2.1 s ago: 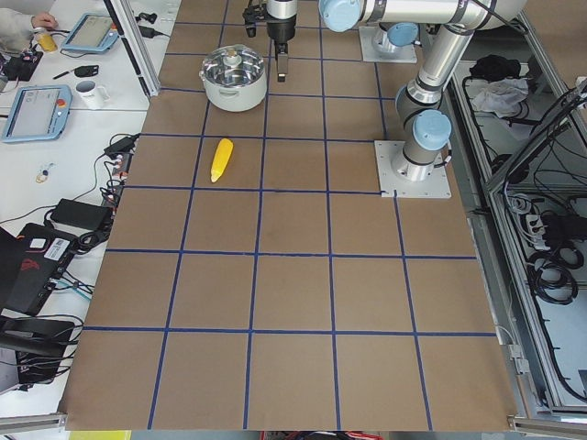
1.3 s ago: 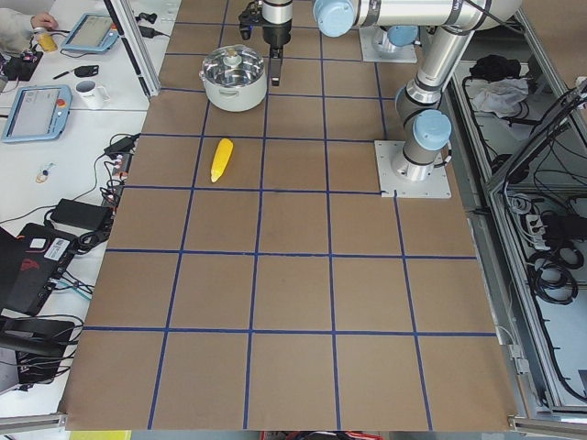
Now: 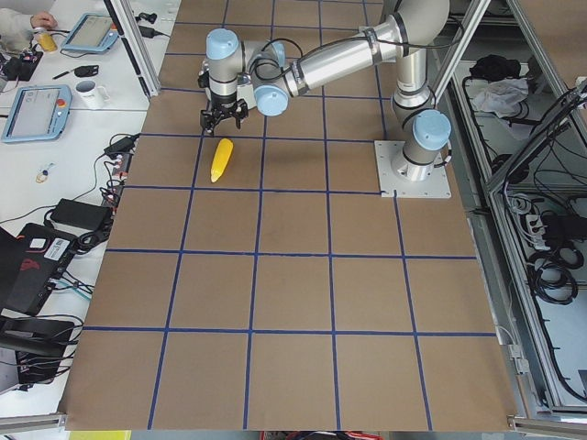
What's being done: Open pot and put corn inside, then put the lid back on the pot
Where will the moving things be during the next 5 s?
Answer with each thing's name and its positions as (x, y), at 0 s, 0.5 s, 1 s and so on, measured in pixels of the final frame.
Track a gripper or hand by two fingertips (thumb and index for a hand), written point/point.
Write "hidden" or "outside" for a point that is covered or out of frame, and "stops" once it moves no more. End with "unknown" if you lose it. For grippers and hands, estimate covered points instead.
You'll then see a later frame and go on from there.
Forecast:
yellow corn cob: (222, 159) (222, 159) (222, 159) (222, 159) (222, 159) (221, 159) (221, 159) (219, 154) (213, 134) (211, 113) (212, 99)
robot's left gripper: (214, 137)/(237, 129) (208, 155)/(233, 151) (208, 156)/(233, 152) (208, 160)/(232, 159) (209, 162)/(233, 161) (210, 163)/(234, 162) (212, 165)/(233, 164) (214, 160)/(226, 160) (207, 135)/(218, 137) (206, 112)/(215, 114) (207, 104)/(217, 107)
robot's right gripper: outside outside outside outside outside outside outside outside outside outside (247, 0)/outside

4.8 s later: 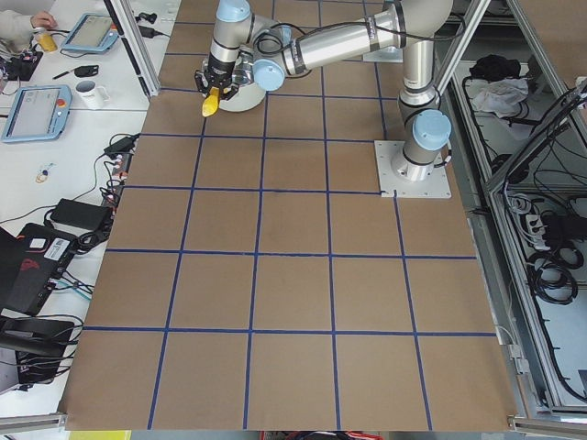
yellow corn cob: (212, 100) (213, 97) (213, 95) (214, 97) (214, 100) (215, 102) (218, 94) (221, 85) (225, 74) (229, 57) (231, 59)
glass pot lid: (233, 64) (233, 64) (233, 64) (233, 64) (233, 64) (233, 64) (236, 57) (239, 49) (243, 40) (251, 29) (253, 27)
robot's left gripper: (207, 105)/(217, 108) (208, 103)/(217, 106) (210, 97)/(219, 100) (209, 100)/(219, 103) (210, 103)/(220, 106) (211, 105)/(220, 108) (211, 102)/(221, 105) (212, 96)/(221, 99) (219, 76)/(228, 78) (222, 55)/(230, 57) (227, 59)/(235, 61)
robot's right gripper: outside (235, 32)/(241, 20) (229, 60)/(235, 46) (227, 62)/(232, 50) (226, 62)/(231, 52) (227, 61)/(231, 54) (225, 55)/(229, 49) (240, 20)/(243, 13) outside outside outside

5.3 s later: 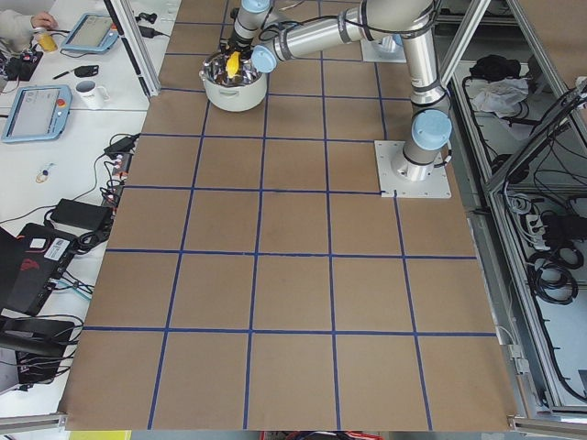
yellow corn cob: (233, 63) (235, 70) (237, 75) stops
glass pot lid: (253, 27) (253, 27) (252, 27) (248, 28) (244, 31) (238, 46) (234, 56) (234, 59) stops
robot's left gripper: (228, 62)/(236, 64) (223, 60)/(241, 63) (222, 53)/(244, 53) (222, 59)/(243, 54) (228, 73)/(244, 58) (252, 74)/(258, 55) (268, 82)/(268, 63) (271, 85)/(271, 66) stops
robot's right gripper: outside outside outside outside (241, 22)/(243, 15) (232, 50)/(235, 42) (229, 54)/(232, 46) (229, 58)/(232, 51) stops

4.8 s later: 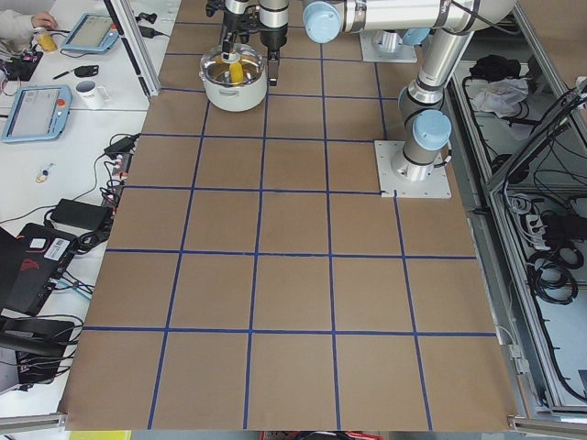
person's hand: (50, 28)/(57, 25) (50, 28)/(57, 25) (50, 28)/(57, 25) (50, 28)/(57, 25) (50, 28)/(57, 25) (50, 28)/(57, 25) (50, 28)/(57, 25) (49, 29)/(56, 25) (44, 30)/(54, 26) (39, 32)/(51, 26) (35, 33)/(50, 27)
robot's right gripper: (226, 59)/(229, 52) (225, 60)/(228, 53) (225, 59)/(229, 52) (225, 59)/(229, 52) (228, 60)/(232, 54) (229, 62)/(233, 55) (229, 61)/(233, 53) (232, 45)/(238, 31) (267, 2)/outside outside outside

